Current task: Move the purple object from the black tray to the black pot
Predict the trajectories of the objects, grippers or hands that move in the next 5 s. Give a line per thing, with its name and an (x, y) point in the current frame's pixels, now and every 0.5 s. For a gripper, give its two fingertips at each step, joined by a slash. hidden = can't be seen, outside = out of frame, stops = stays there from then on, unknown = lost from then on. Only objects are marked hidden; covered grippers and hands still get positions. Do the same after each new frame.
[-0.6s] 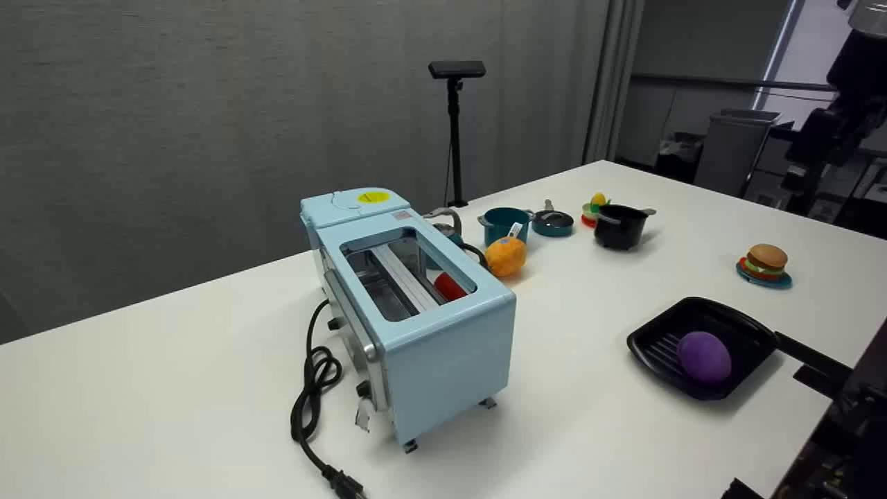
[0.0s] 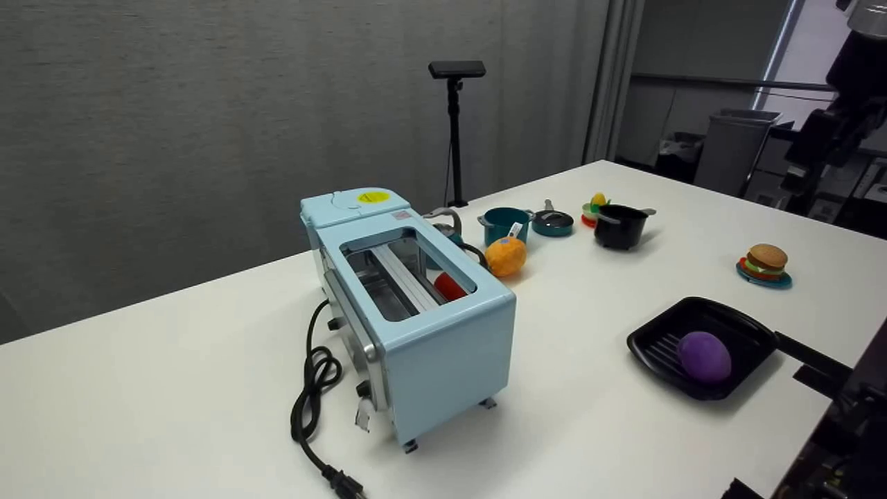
black robot gripper: (787, 194)/(800, 186) (787, 194)/(800, 186) (787, 194)/(800, 186) (777, 208)/(790, 198) (760, 231)/(775, 218) (744, 282)/(763, 261) (726, 323)/(747, 297) (705, 338)/(727, 312) (688, 347)/(713, 320) (684, 357)/(709, 331) (689, 370)/(717, 345)

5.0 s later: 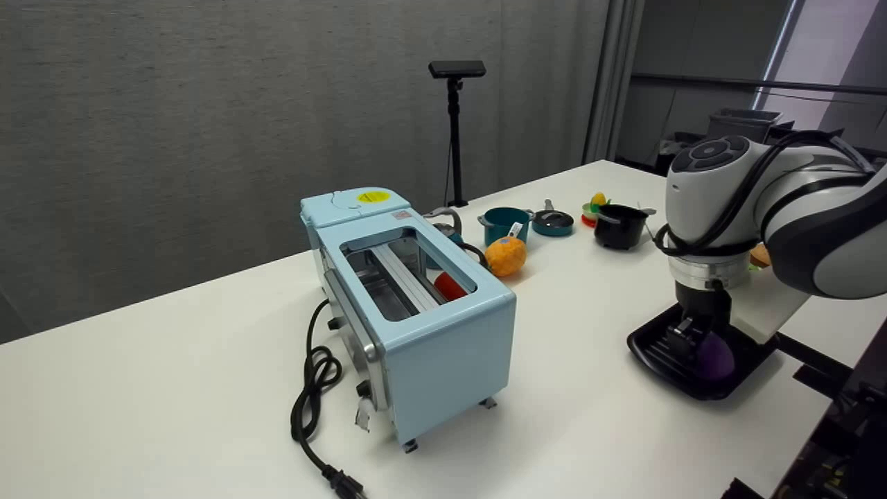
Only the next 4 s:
purple plush ball: (708, 355) (696, 295) (684, 235) (672, 178) (663, 168) (654, 157) (624, 165) (618, 169) (620, 203)
black robot gripper: (689, 370)/(717, 345) (681, 305)/(704, 286) (673, 241)/(692, 227) (665, 179)/(680, 171) (655, 168)/(672, 161) (646, 157)/(664, 152) (615, 164)/(634, 158) (609, 168)/(628, 163) (606, 167)/(641, 159)

